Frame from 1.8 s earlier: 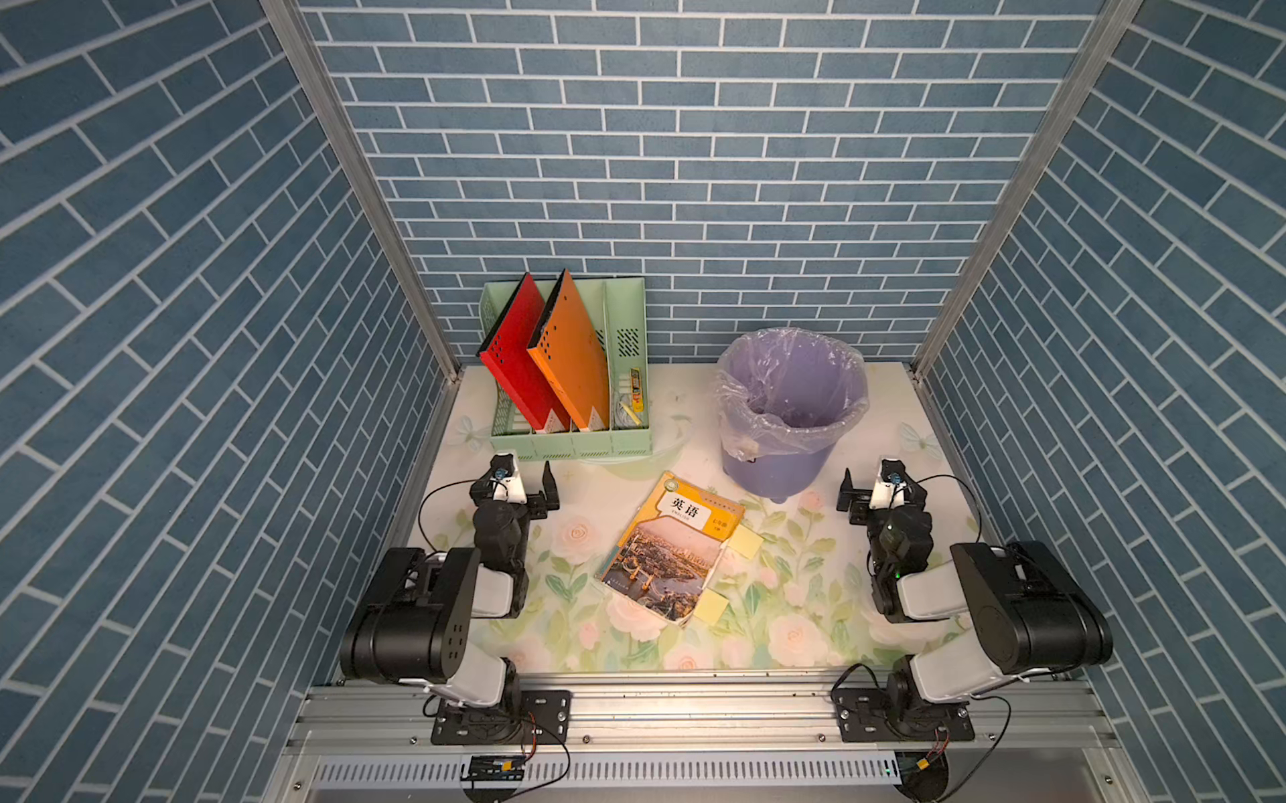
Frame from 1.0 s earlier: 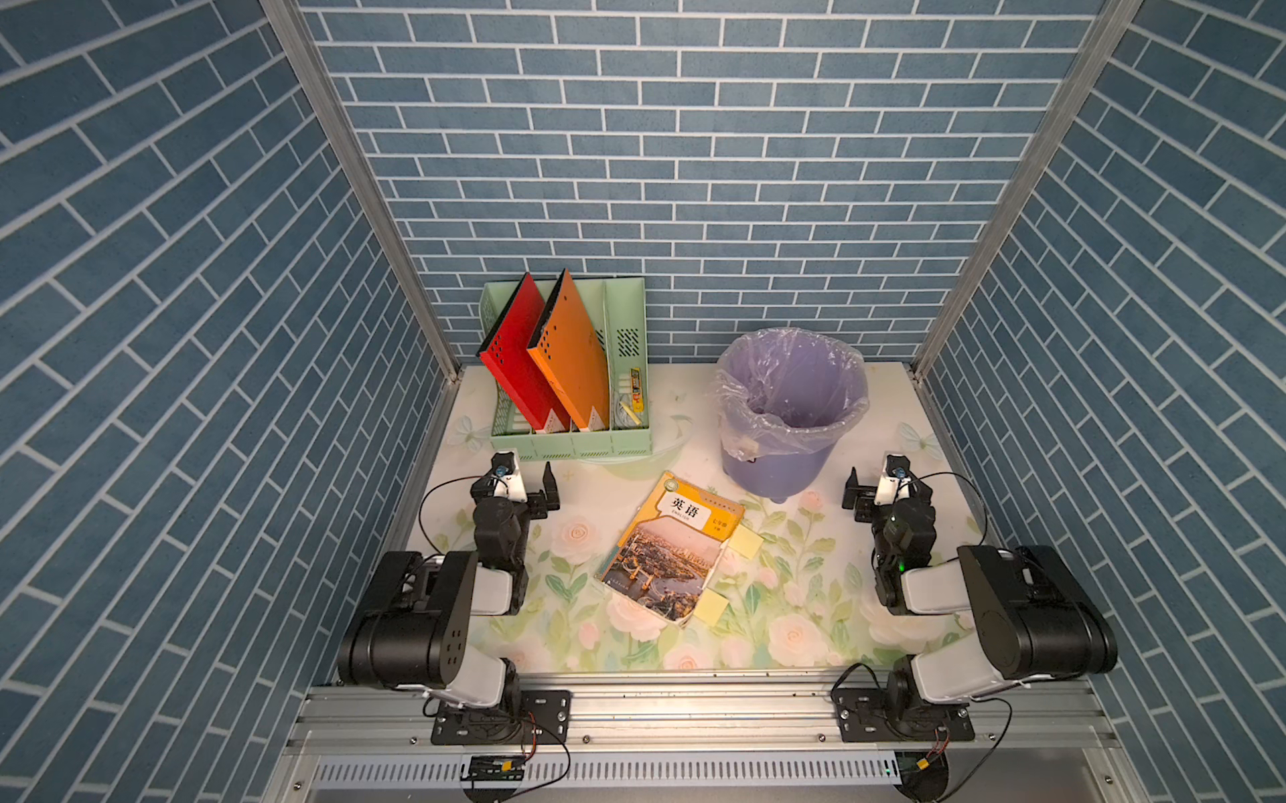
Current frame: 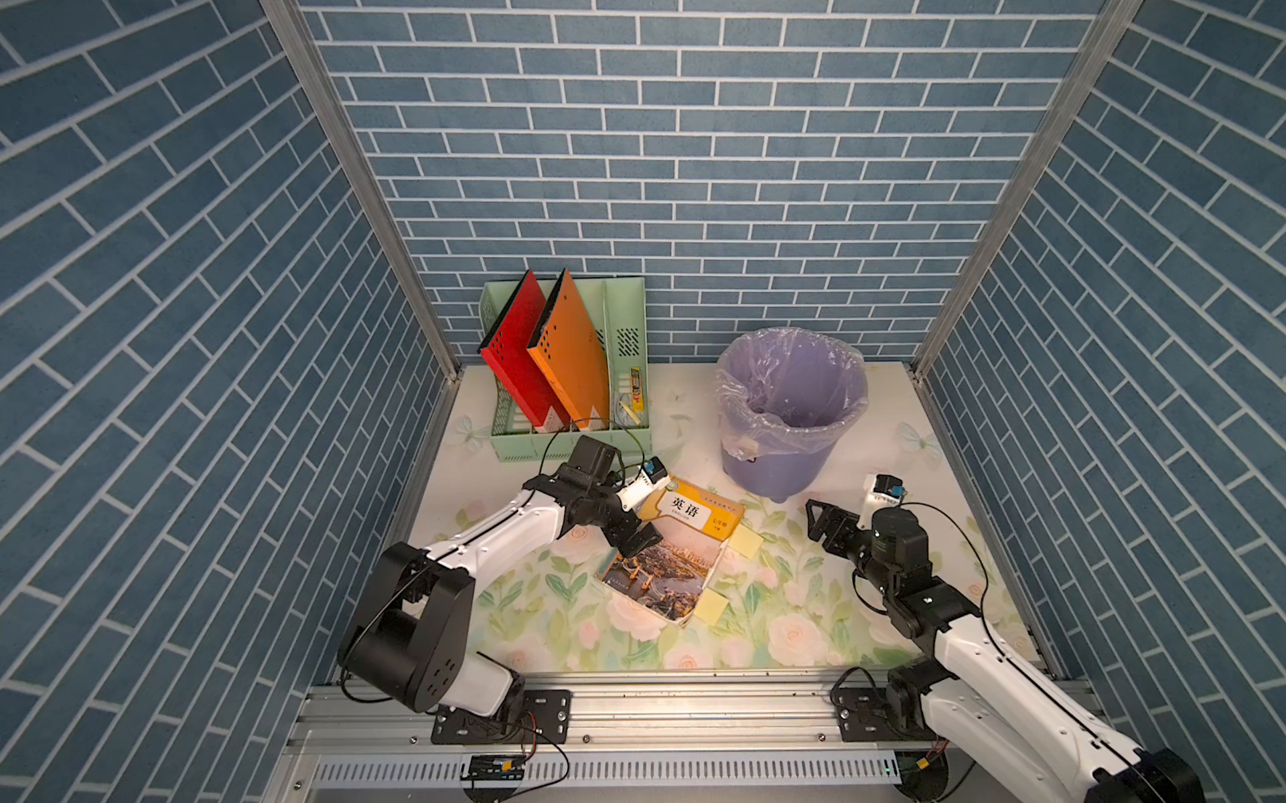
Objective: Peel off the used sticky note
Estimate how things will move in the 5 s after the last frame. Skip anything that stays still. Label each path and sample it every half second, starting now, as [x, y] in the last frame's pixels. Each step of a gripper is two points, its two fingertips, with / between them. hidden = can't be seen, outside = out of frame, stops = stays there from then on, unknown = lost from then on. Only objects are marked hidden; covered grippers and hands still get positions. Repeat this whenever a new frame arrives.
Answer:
robot's left gripper: [635, 500]/[659, 538] [643, 495]/[660, 521] [636, 504]/[650, 525] [638, 506]/[651, 527] [639, 509]/[651, 530] [640, 512]/[651, 533] [640, 513]/[651, 535] [641, 513]/[652, 535] [644, 518]/[651, 533] [644, 490]/[653, 507] [653, 474]/[676, 506]
robot's right gripper: [808, 503]/[844, 517] [743, 516]/[765, 525] [721, 525]/[740, 533] [717, 525]/[734, 534] [708, 521]/[724, 528] [712, 520]/[732, 529] [708, 516]/[727, 525] [705, 517]/[724, 526] [693, 511]/[707, 518] [701, 518]/[702, 518] [669, 485]/[670, 486]

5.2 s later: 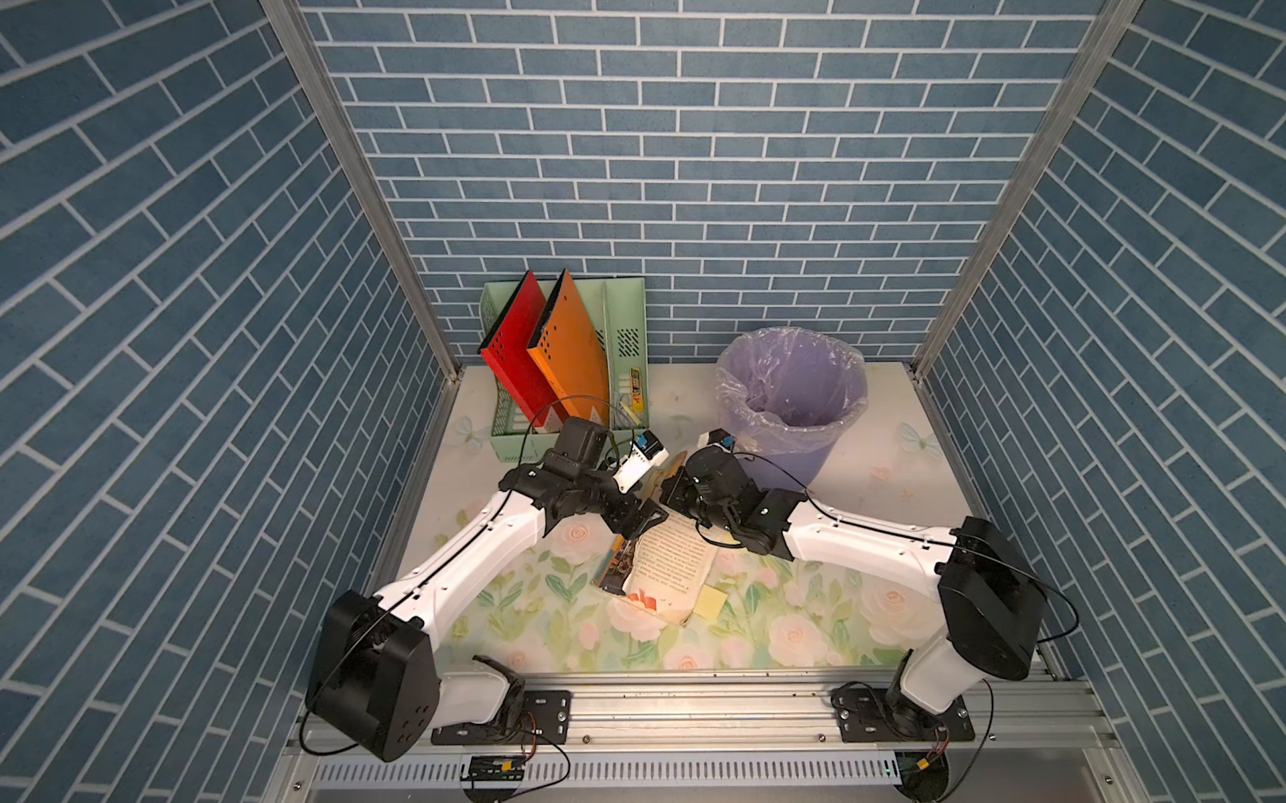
English textbook: [661, 538] [653, 536] [637, 526] stops
robot's left gripper: [642, 487]/[666, 516] [622, 514]/[634, 527] [581, 502]/[589, 509] [616, 459]/[636, 486] [643, 515]/[653, 535] [642, 520]/[651, 538] stops
robot's right gripper: [662, 484]/[664, 485] [654, 473]/[655, 473] [671, 477]/[701, 495] [715, 498]/[742, 518] [710, 504]/[735, 524] [707, 507]/[730, 526] [703, 506]/[723, 523] [693, 504]/[719, 519] [690, 507]/[723, 517] [688, 507]/[724, 517] [697, 515]/[729, 527]

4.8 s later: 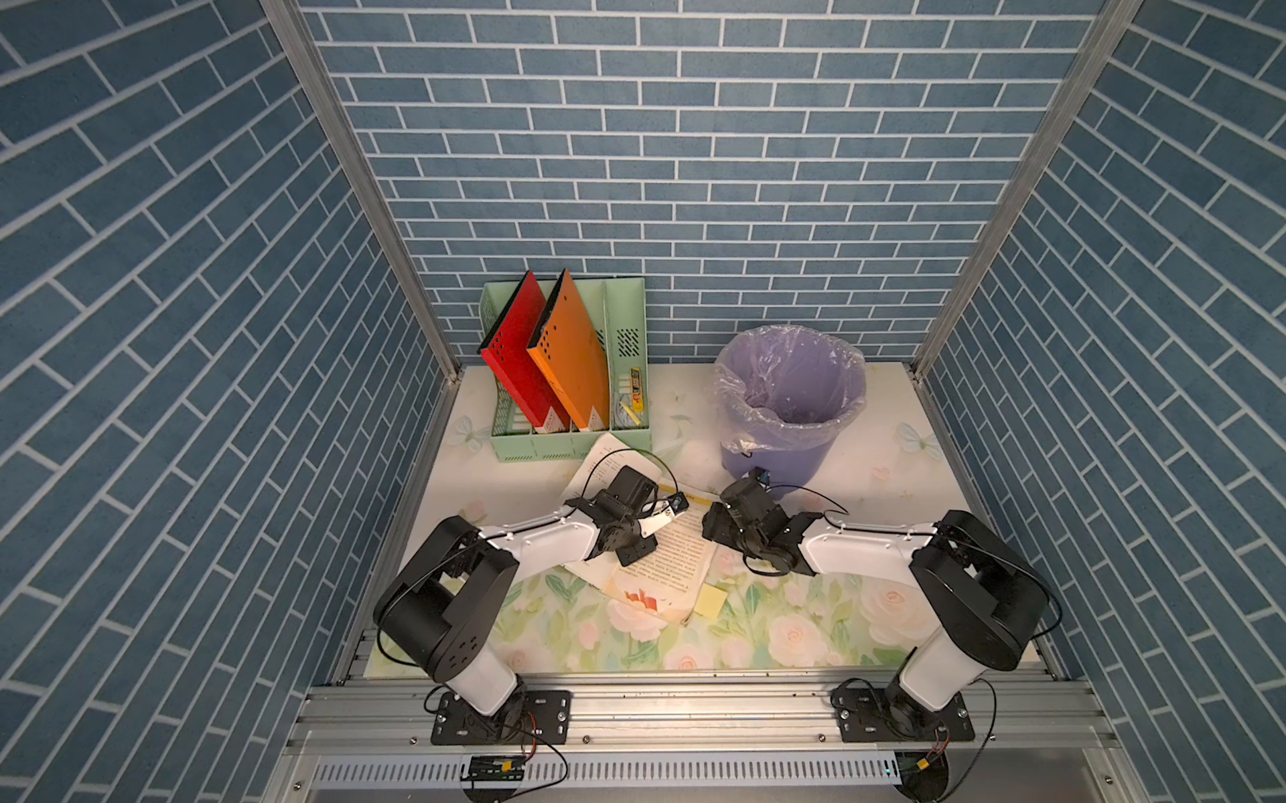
English textbook: [633, 528] [633, 528] [632, 528] [629, 528] [622, 529] [613, 528] stops
robot's left gripper: [640, 526]/[648, 543] [640, 526]/[648, 543] [640, 527]/[648, 544] [635, 526]/[643, 542] [618, 478]/[636, 503] [603, 505]/[627, 532] [578, 516]/[579, 517] [517, 506]/[544, 528] [629, 467]/[648, 493] [663, 457]/[675, 473] [665, 467]/[673, 479]
robot's right gripper: [703, 520]/[737, 533] [694, 514]/[725, 526] [690, 513]/[719, 524] [682, 512]/[699, 517] [654, 490]/[656, 490] [615, 474]/[616, 475] [604, 468]/[627, 479] [636, 487]/[669, 498] [685, 483]/[721, 493] [721, 519]/[757, 529] [727, 528]/[762, 538]

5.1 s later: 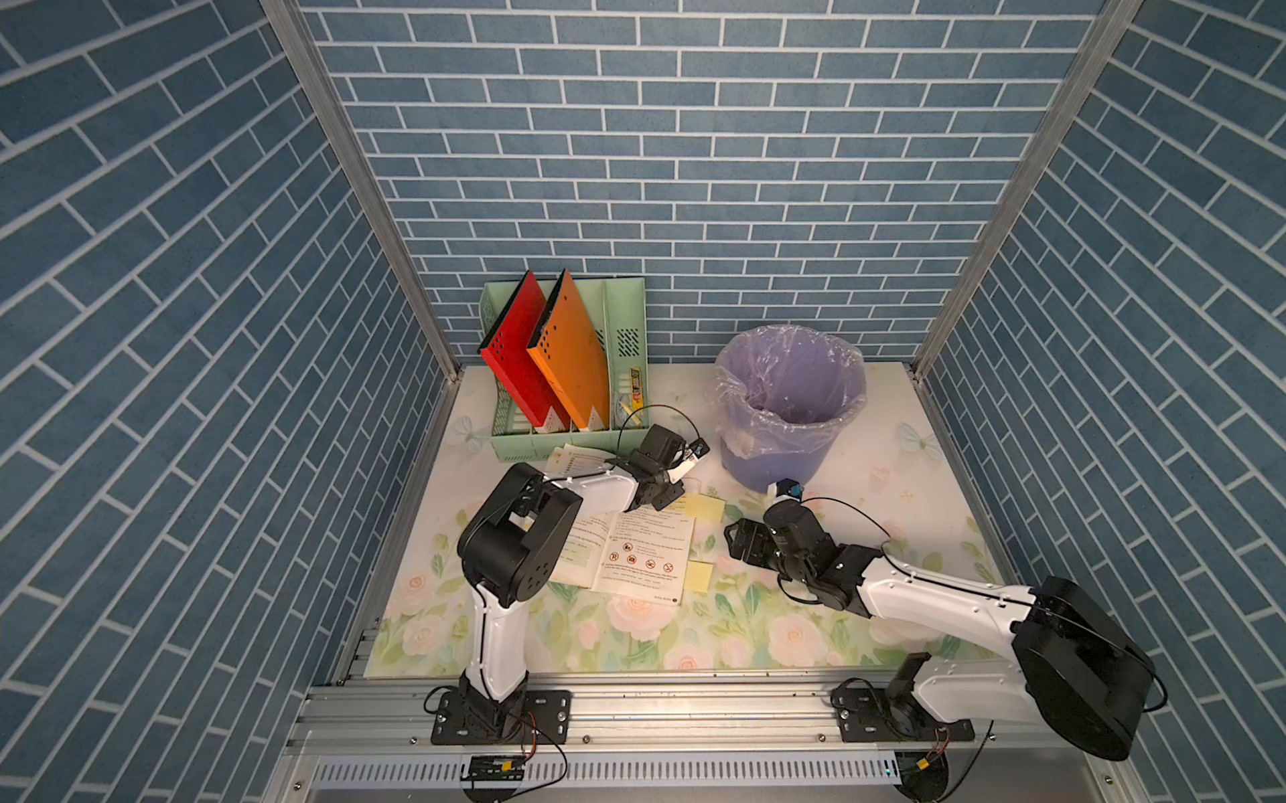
yellow sticky note: [701, 508] [701, 510] [698, 512] [694, 515] [689, 525] stops
robot's left gripper: [664, 472]/[672, 483] [655, 512]/[661, 523] [632, 521]/[640, 534] [600, 538]/[607, 551] [578, 553]/[585, 568] [636, 518]/[643, 530] [653, 520]/[660, 532] [652, 524]/[658, 536] stops
robot's right gripper: [727, 530]/[761, 540] [728, 532]/[760, 541] [696, 541]/[721, 547] [680, 559]/[683, 560] [668, 577]/[669, 577] [686, 543]/[715, 550] [700, 520]/[722, 532] [692, 522]/[700, 530] [692, 518]/[693, 519] [684, 520]/[692, 521] [690, 531]/[691, 531]

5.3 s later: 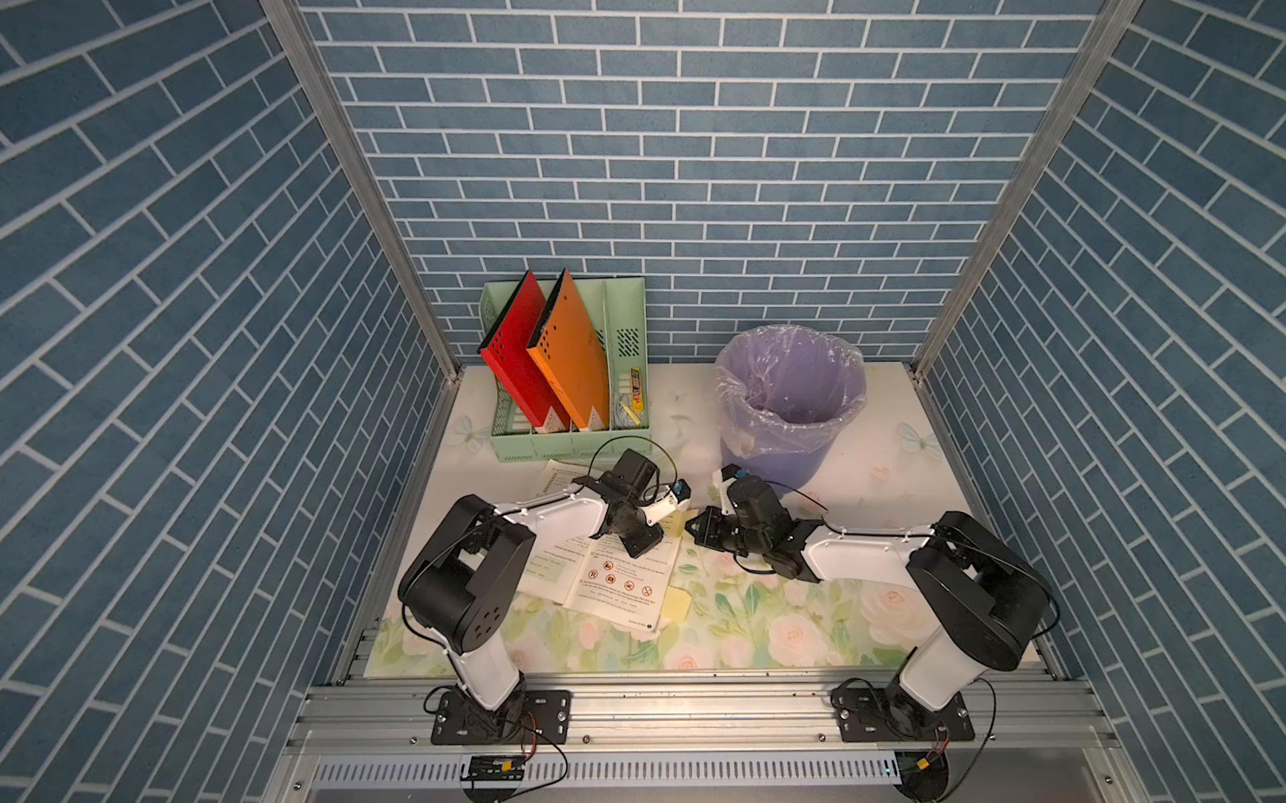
yellow sticky note: [683, 526] [685, 518] [687, 515] [687, 517] [688, 516] [689, 511] [690, 503] [696, 498] [747, 417] [804, 321] hidden
robot's left gripper: [651, 530]/[657, 542] [650, 530]/[657, 541] [660, 522]/[669, 535] [665, 526]/[674, 539] [667, 532]/[676, 546] [661, 534]/[671, 548] [660, 540]/[669, 553] [661, 540]/[670, 554] [642, 486]/[663, 509] [621, 495]/[649, 526] [617, 500]/[645, 532]
robot's right gripper: [686, 526]/[687, 526] [694, 518]/[695, 519] [694, 510]/[701, 518] [697, 508]/[701, 512] [695, 506]/[696, 507] [693, 501]/[694, 502] [695, 491]/[695, 492] [698, 489]/[699, 490] [720, 482]/[721, 482] [804, 325]/[806, 326] [783, 351]/[815, 352]

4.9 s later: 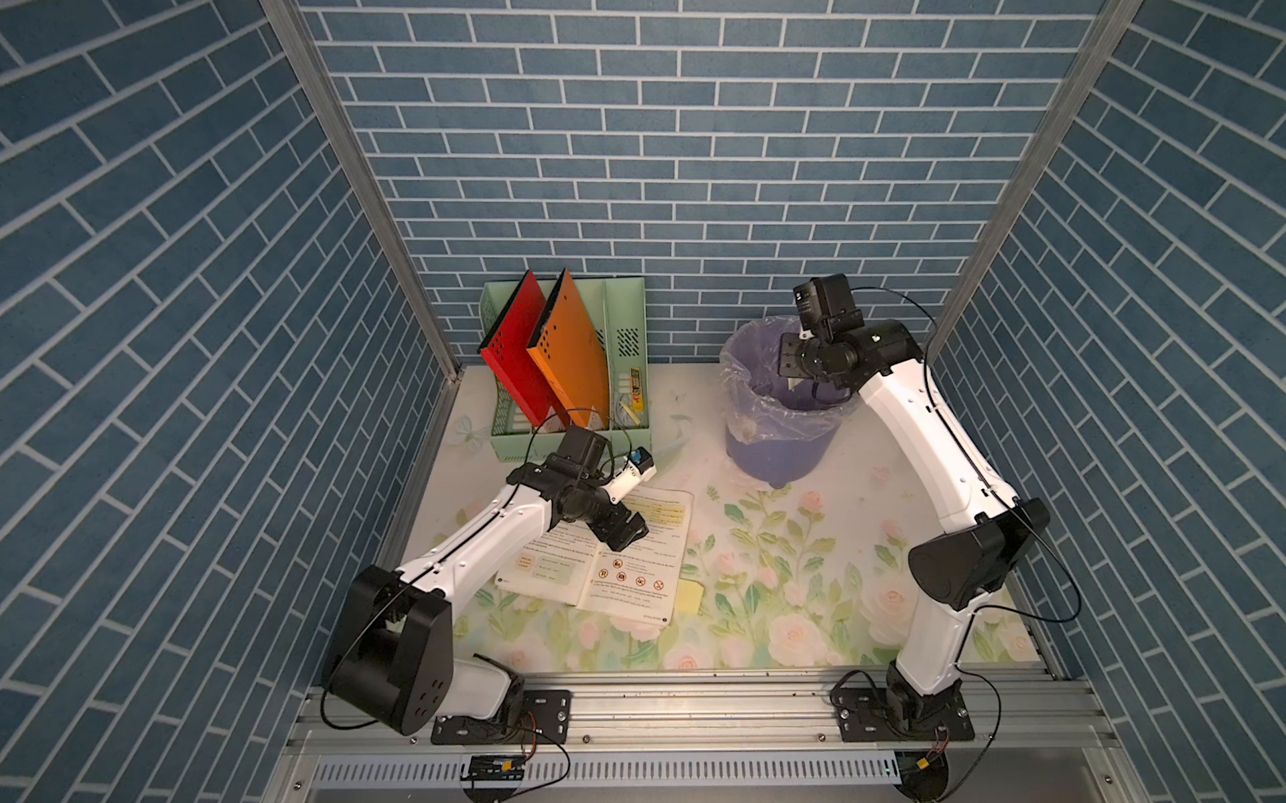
robot's left gripper: [617, 501]/[645, 533] [617, 500]/[644, 532] [609, 497]/[637, 527] [592, 510]/[619, 541] [539, 523]/[567, 550] [547, 538]/[569, 563] [552, 540]/[571, 564] [552, 540]/[572, 564] [553, 540]/[572, 563] [556, 540]/[575, 564] [565, 516]/[586, 539]
robot's right gripper: [789, 357]/[805, 357] [773, 346]/[829, 345] [729, 371]/[782, 361] [687, 548]/[726, 542] [643, 584]/[676, 581] [646, 594]/[678, 594] [646, 595]/[676, 597] [646, 596]/[674, 597] [643, 598]/[670, 600] [630, 590]/[654, 591] [641, 569]/[642, 569]

